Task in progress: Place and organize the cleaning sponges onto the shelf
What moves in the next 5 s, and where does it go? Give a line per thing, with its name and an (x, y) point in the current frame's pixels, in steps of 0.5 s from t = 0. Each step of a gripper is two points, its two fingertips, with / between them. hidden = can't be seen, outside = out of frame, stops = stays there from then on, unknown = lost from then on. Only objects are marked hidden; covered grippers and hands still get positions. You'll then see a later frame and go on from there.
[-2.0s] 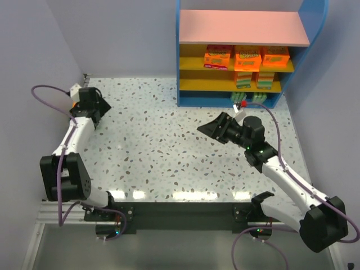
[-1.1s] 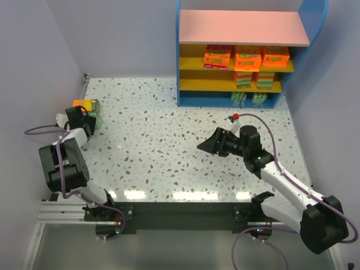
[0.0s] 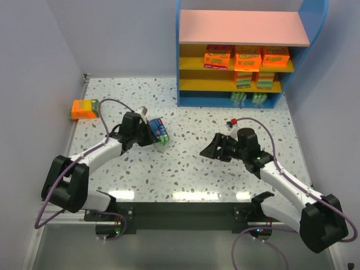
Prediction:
blue-labelled pack of green sponges: (159, 133) (179, 143) (188, 153) (189, 155) (192, 152) (193, 147) (189, 155) (188, 157) (188, 158) (189, 160) (189, 161)
robot's left gripper: (158, 140)/(158, 140) (179, 147)/(179, 147) (186, 162)/(186, 162) (182, 162)/(185, 162) (165, 150)/(175, 150) (150, 149)/(163, 148) (145, 150)/(158, 147) (168, 138)/(168, 138) (176, 139)/(176, 139) (175, 155)/(175, 155) (175, 154)/(175, 154)
robot's right gripper: (200, 153)/(210, 155) (201, 151)/(212, 153) (194, 151)/(205, 151) (191, 153)/(194, 153) (199, 148)/(199, 148) (194, 145)/(194, 145) (178, 159)/(192, 149) (204, 158)/(214, 159) (200, 163)/(210, 169) (195, 163)/(203, 168) (197, 160)/(207, 163)

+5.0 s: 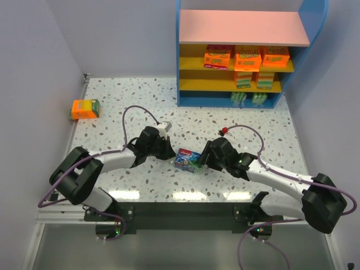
blue-labelled pack of green sponges: (189, 161) (189, 161) (190, 158) (209, 142) (212, 111) (213, 103) (213, 101) (215, 97) (215, 94) stops
robot's left gripper: (175, 154)/(175, 154) (176, 153)/(176, 153) (174, 153)/(174, 153) (143, 131)/(148, 130) (135, 142)/(148, 140) (131, 144)/(148, 141) (130, 144)/(147, 141) (127, 144)/(145, 140) (125, 144)/(144, 139) (123, 143)/(141, 138) (106, 127)/(120, 119)
robot's right gripper: (198, 160)/(207, 163) (196, 160)/(205, 163) (198, 160)/(198, 160) (219, 147)/(219, 147) (221, 117)/(221, 118) (218, 111)/(219, 111) (221, 110)/(221, 110) (220, 101)/(220, 101) (220, 97)/(220, 97) (218, 92)/(217, 102) (208, 108)/(209, 118)

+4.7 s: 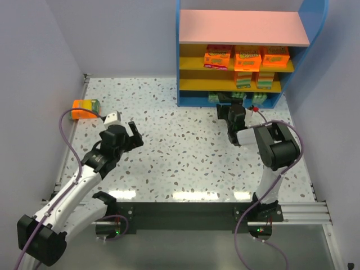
orange pack of multicoloured sponges: (85, 109) (85, 109) (85, 109) (85, 109) (85, 109) (85, 109) (85, 108) (94, 103) (119, 103) (134, 117) (141, 107)
robot's left gripper: (121, 141)/(140, 136) (95, 119)/(107, 107) (86, 123)/(90, 108) (90, 122)/(91, 109) (92, 121)/(91, 111) (90, 118)/(88, 106) (90, 114)/(89, 102) (94, 109)/(94, 106) (119, 107)/(119, 106) (139, 137)/(139, 137) (133, 143)/(133, 143)
robot's right gripper: (219, 94)/(218, 104) (199, 122)/(203, 131) (198, 143)/(206, 147) (200, 154)/(209, 158) (201, 157)/(210, 160) (201, 158)/(209, 162) (200, 159)/(209, 163) (201, 162)/(210, 165) (201, 161)/(210, 165) (200, 158)/(209, 162) (199, 155)/(208, 158)

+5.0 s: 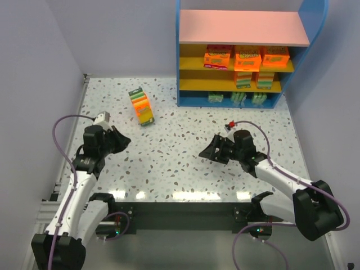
orange pack of multicoloured sponges: (142, 106) (138, 104) (138, 103) (139, 102) (139, 102) (140, 102) (146, 111) (162, 143) (182, 164) (191, 166) (192, 165)
robot's left gripper: (129, 140)/(130, 139) (121, 114)/(133, 108) (124, 110)/(133, 104) (129, 109)/(135, 104) (129, 107)/(135, 102) (131, 103)/(135, 100) (139, 107)/(139, 107) (153, 138)/(154, 138) (179, 161)/(180, 161) (184, 152)/(190, 161) (166, 128)/(181, 136)
robot's right gripper: (199, 154)/(208, 157) (200, 156)/(210, 159) (200, 157)/(210, 159) (200, 158)/(210, 161) (201, 158)/(210, 160) (201, 157)/(210, 160) (201, 158)/(210, 161) (201, 158)/(211, 160) (203, 159)/(213, 158) (201, 162)/(210, 162) (199, 156)/(208, 155)

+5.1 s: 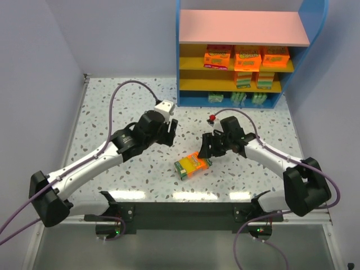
orange pack of multicoloured sponges: (192, 165) (191, 165) (198, 160) (208, 141) (219, 124) (218, 96) (218, 83) (217, 80) (217, 78) stops
robot's left gripper: (160, 129)/(174, 134) (149, 142)/(162, 144) (141, 137)/(153, 137) (139, 138)/(150, 138) (142, 142)/(153, 142) (141, 141)/(151, 141) (138, 142)/(149, 142) (137, 143)/(147, 142) (137, 142)/(147, 142) (136, 142)/(146, 141) (133, 139)/(152, 138)
robot's right gripper: (198, 156)/(206, 155) (196, 155)/(196, 155) (203, 153)/(203, 153) (217, 136)/(217, 136) (228, 122)/(228, 122) (226, 97)/(226, 97) (226, 82)/(226, 82) (224, 80)/(224, 80) (222, 75)/(222, 75) (223, 71)/(221, 78) (222, 88)/(221, 101)

